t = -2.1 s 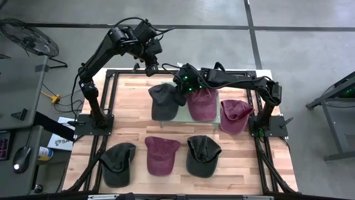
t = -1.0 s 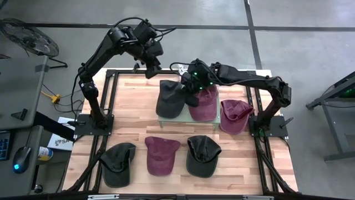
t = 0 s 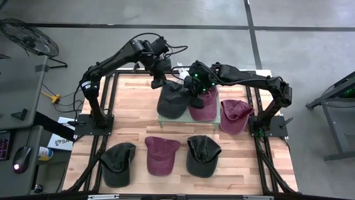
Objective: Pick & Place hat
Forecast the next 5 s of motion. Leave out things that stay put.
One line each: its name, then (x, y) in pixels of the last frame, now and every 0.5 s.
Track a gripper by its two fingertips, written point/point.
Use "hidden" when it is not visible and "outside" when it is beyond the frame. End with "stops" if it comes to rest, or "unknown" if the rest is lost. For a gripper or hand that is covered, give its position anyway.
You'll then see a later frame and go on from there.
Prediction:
robot's right gripper: (185, 95)/(185, 95) (185, 96)/(185, 95) (185, 96)/(185, 94) (188, 90)/(189, 88) (194, 83)/(195, 80) (224, 86)/(230, 81) (237, 99)/(245, 97) (241, 107)/(249, 108) (244, 114)/(252, 116) (237, 116)/(245, 119) (232, 131)/(239, 134)

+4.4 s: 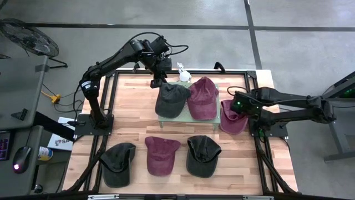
maroon cap: (235, 116) (235, 116) (235, 116) (235, 116) (235, 116) (235, 116) (235, 116) (236, 117) (234, 109) (232, 103) (232, 98)
robot's right gripper: (238, 115)/(246, 117) (232, 129)/(239, 131) (235, 135)/(243, 137) (240, 129)/(248, 131) (239, 125)/(247, 127) (236, 126)/(243, 128) (238, 127)/(242, 127) (246, 126)/(246, 127) (245, 116)/(246, 116) (243, 109)/(243, 109) (242, 104)/(243, 104)

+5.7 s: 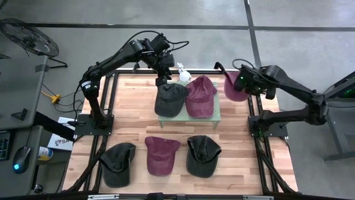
maroon cap: (238, 85) (237, 53) (226, 59) (215, 65) (211, 70) (211, 73) (211, 73) (211, 72) (211, 71) (213, 66) (217, 58)
robot's left gripper: (171, 75)/(171, 79) (172, 74)/(172, 78) (183, 56)/(183, 61) (186, 53)/(185, 60) (201, 57)/(195, 73) (202, 60)/(198, 74) (197, 60)/(198, 71) (195, 60)/(197, 70) (196, 62)/(197, 66) (202, 51)/(202, 53) (202, 51)/(202, 52)
robot's right gripper: (249, 92)/(250, 92) (247, 67)/(247, 67) (230, 61)/(230, 61) (231, 67)/(231, 67) (231, 71)/(231, 71) (232, 74)/(232, 74) (232, 73)/(232, 72) (232, 71)/(232, 71) (232, 70)/(232, 70) (232, 65)/(232, 64) (236, 56)/(237, 54)

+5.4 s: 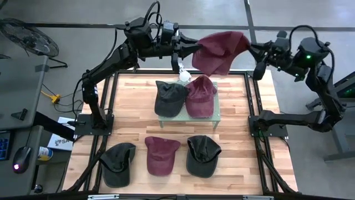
maroon cap: (219, 52) (210, 51) (209, 47) (201, 31) (206, 27) (207, 29) (208, 33) (209, 37) (210, 41) (211, 56) (217, 67)
robot's left gripper: (202, 43)/(202, 45) (202, 43)/(202, 45) (202, 32)/(202, 33) (197, 13)/(198, 14) (198, 11)/(200, 12) (201, 13)/(202, 15) (204, 17)/(205, 19) (207, 24)/(208, 25) (208, 26)/(209, 29) (205, 29)/(207, 36) (197, 50)/(198, 60)
robot's right gripper: (246, 44)/(247, 43) (253, 35)/(255, 33) (239, 43)/(242, 39) (217, 57)/(221, 46) (200, 50)/(208, 40) (195, 48)/(203, 39) (190, 48)/(198, 40) (198, 43)/(204, 39) (199, 43)/(200, 42) (211, 45)/(211, 44) (219, 55)/(219, 55)

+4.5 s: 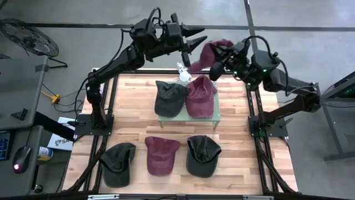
maroon cap: (211, 56) (217, 67) (218, 84) (221, 98) (227, 104) (225, 104) (225, 106) (225, 104) (224, 103) (225, 96) (223, 83)
robot's left gripper: (205, 29)/(207, 36) (197, 50)/(198, 60) (200, 62)/(199, 72) (203, 74)/(199, 83) (208, 77)/(204, 86) (214, 76)/(211, 85) (214, 83)/(211, 91) (214, 82)/(212, 88) (214, 84)/(214, 84) (213, 83)/(213, 83) (212, 79)/(212, 79)
robot's right gripper: (211, 45)/(211, 44) (219, 55)/(219, 55) (220, 70)/(220, 70) (224, 85)/(224, 85) (227, 90)/(227, 90) (226, 91)/(226, 91) (226, 91)/(226, 91) (225, 90)/(225, 90) (224, 90)/(224, 90) (228, 77)/(228, 77) (235, 67)/(235, 66)

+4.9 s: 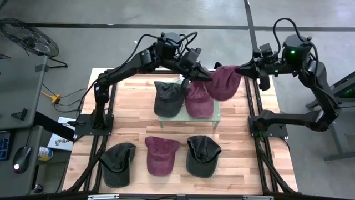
maroon cap: (223, 83) (222, 84) (216, 84) (214, 85) (211, 86) (210, 86) (210, 85) (209, 83) (210, 83) (206, 87) (204, 92)
robot's left gripper: (212, 79)/(212, 79) (212, 79)/(212, 79) (215, 72)/(215, 72) (215, 71)/(215, 71) (214, 73)/(214, 73) (214, 74)/(214, 74) (214, 74)/(214, 74) (214, 71)/(213, 75) (198, 57)/(198, 66) (171, 44)/(174, 54) (166, 42)/(169, 52)
robot's right gripper: (234, 69)/(234, 69) (238, 65)/(238, 62) (236, 68)/(237, 62) (225, 66)/(226, 56) (219, 70)/(221, 60) (217, 70)/(218, 62) (219, 65)/(219, 65) (220, 67)/(220, 67) (222, 66)/(222, 66) (213, 74)/(213, 74) (210, 80)/(210, 80)

